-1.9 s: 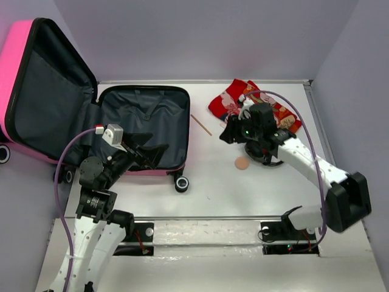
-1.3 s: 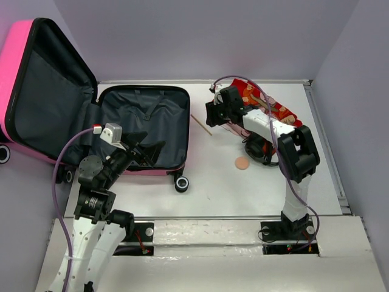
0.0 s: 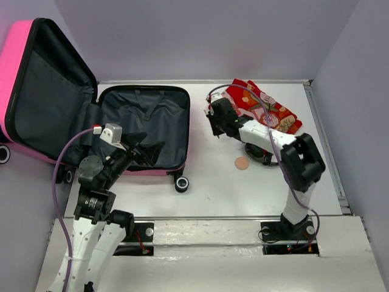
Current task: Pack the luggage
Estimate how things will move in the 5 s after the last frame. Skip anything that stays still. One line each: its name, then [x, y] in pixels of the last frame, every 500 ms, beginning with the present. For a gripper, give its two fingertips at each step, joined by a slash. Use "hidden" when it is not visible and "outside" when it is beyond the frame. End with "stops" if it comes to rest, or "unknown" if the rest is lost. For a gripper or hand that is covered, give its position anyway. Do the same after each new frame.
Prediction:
thin wooden stick: [211, 124] [166, 123] [145, 143] [144, 145] [144, 145] [144, 145] [144, 145] hidden hidden hidden hidden
black headphones: [266, 147] [266, 147] [266, 147] [266, 147] [266, 147] [225, 138] [181, 129] [156, 136] [147, 143] stops
round peach makeup puff: [242, 163] [242, 163] [242, 163] [242, 163] [242, 163] [242, 163] [242, 163] [242, 163] [242, 163] [242, 163] [237, 154]
robot's left gripper: [147, 132]/[164, 140] [147, 132]/[164, 139] [148, 133]/[165, 141] [148, 133]/[165, 141] [149, 133]/[166, 142] [148, 133]/[165, 141] [145, 133]/[163, 140] [138, 133]/[156, 135] [140, 134]/[158, 137] stops
robot's right gripper: [214, 128]/[215, 128] [168, 125]/[179, 119] [258, 129]/[268, 131] [290, 151]/[299, 158] [281, 156]/[286, 160] [284, 148]/[284, 148] [215, 114]/[216, 114] [162, 130]/[165, 129] [179, 121]/[190, 117] [239, 160]/[255, 161] [243, 163]/[243, 163]

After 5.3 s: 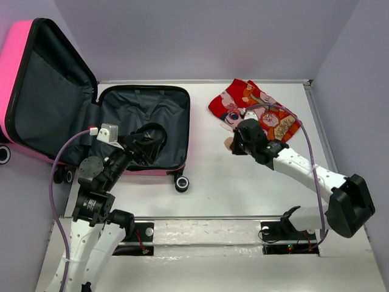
round peach makeup puff: [232, 144] [156, 131] [148, 128] stops
red cartoon-print cloth: [255, 116] [255, 116] [255, 116] [255, 116] [255, 116] [255, 116] [255, 116] [255, 116] [255, 116] [255, 116] [258, 126]
robot's right gripper: [230, 146]/[230, 146] [174, 129]/[187, 125] [224, 117]/[226, 116] [223, 128]/[228, 126] [223, 129]/[229, 127] [223, 131]/[227, 130] [225, 133]/[225, 133] [214, 122]/[214, 121] [176, 126]/[186, 123] [235, 123]/[245, 123] [248, 140]/[249, 140]

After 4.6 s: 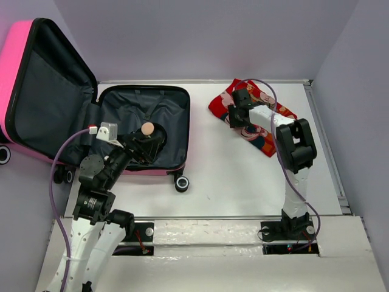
red cartoon-print cloth: [255, 116] [259, 129] [261, 137] [259, 134] [255, 133] [260, 137] [262, 139] [263, 140] [260, 141] [215, 101] [173, 114]
robot's left gripper: [142, 132]/[160, 136] [151, 131]/[167, 135] [171, 132]/[185, 136] [200, 146]/[218, 152] [213, 132]/[233, 137] [217, 126]/[235, 131] [219, 128]/[235, 132] [234, 132]/[244, 134] [238, 134]/[239, 134] [205, 80]/[207, 80] [113, 94]/[134, 85]
robot's right gripper: [235, 126]/[244, 125] [251, 148]/[254, 148] [284, 127]/[299, 137] [288, 139]/[299, 151] [284, 143]/[285, 144] [294, 146]/[295, 147] [291, 147]/[292, 148] [286, 146]/[287, 147] [284, 142]/[284, 143] [247, 112]/[248, 113] [163, 115]/[170, 116]

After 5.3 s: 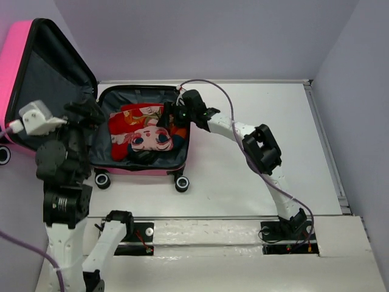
pink suitcase: [88, 108] [89, 109] [88, 108] [90, 107] [98, 107] [130, 113] [157, 125] [181, 140] [181, 140] [181, 140] [176, 138]
red cartoon-print cloth: [148, 131] [148, 130] [148, 130] [148, 130] [148, 129] [154, 126] hidden hidden hidden hidden hidden
robot's left gripper: [71, 108]/[94, 94] [50, 167]/[69, 145] [49, 169]/[64, 149] [43, 157]/[49, 148] [52, 139]/[52, 139] [115, 142]/[115, 142] [190, 143]/[214, 152] [160, 82]/[184, 79] [128, 67]/[146, 60] [137, 95]/[151, 89] [114, 121]/[129, 113]
robot's right gripper: [158, 126]/[171, 125] [172, 93]/[182, 89] [188, 131]/[196, 127] [189, 132]/[199, 128] [186, 125]/[191, 125] [188, 119]/[189, 119] [217, 115]/[225, 117] [249, 102]/[249, 102] [205, 166]/[205, 166] [216, 171]/[216, 171] [224, 142]/[224, 142]

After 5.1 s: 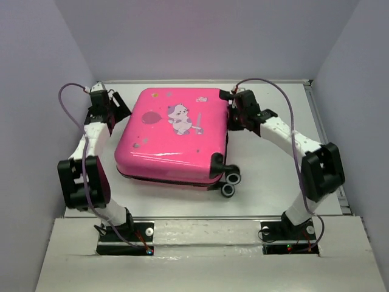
pink suitcase: [175, 137] [176, 126] [173, 125] [173, 125] [176, 124] [181, 122] [184, 121] stops
robot's left gripper: [115, 121]/[130, 113] [146, 126]/[163, 124] [132, 112]/[150, 106] [110, 86]/[124, 74] [116, 108]/[129, 97] [125, 116]/[140, 107] [139, 128]/[153, 125] [165, 169]/[169, 168] [174, 178]/[183, 176] [188, 174]/[198, 174] [189, 172]/[198, 171]
robot's right gripper: [224, 126]/[224, 126] [201, 84]/[213, 86] [222, 81]/[222, 81] [218, 160]/[218, 160] [225, 134]/[225, 134] [236, 110]/[245, 111] [231, 162]/[234, 160] [222, 166]/[225, 163] [219, 160]/[221, 157] [217, 162]/[219, 158] [216, 162]/[216, 161]

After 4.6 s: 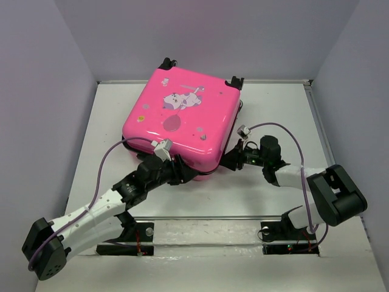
pink suitcase: [184, 121] [184, 121] [188, 118] [187, 114] [187, 113] [186, 112] stops
robot's left gripper: [188, 173]/[197, 172] [190, 172]/[198, 171] [198, 167]/[208, 166] [192, 161]/[208, 159] [116, 111]/[133, 101] [120, 130]/[129, 115] [133, 125]/[135, 122] [125, 126]/[134, 117] [113, 143]/[121, 134] [118, 139]/[126, 129] [126, 131]/[126, 131]
robot's right gripper: [217, 162]/[219, 159] [216, 162]/[216, 162] [215, 176]/[215, 176] [198, 171]/[198, 171] [198, 170]/[198, 170] [197, 168]/[197, 168] [186, 165]/[186, 165] [182, 162]/[182, 162] [186, 163]/[186, 163] stops

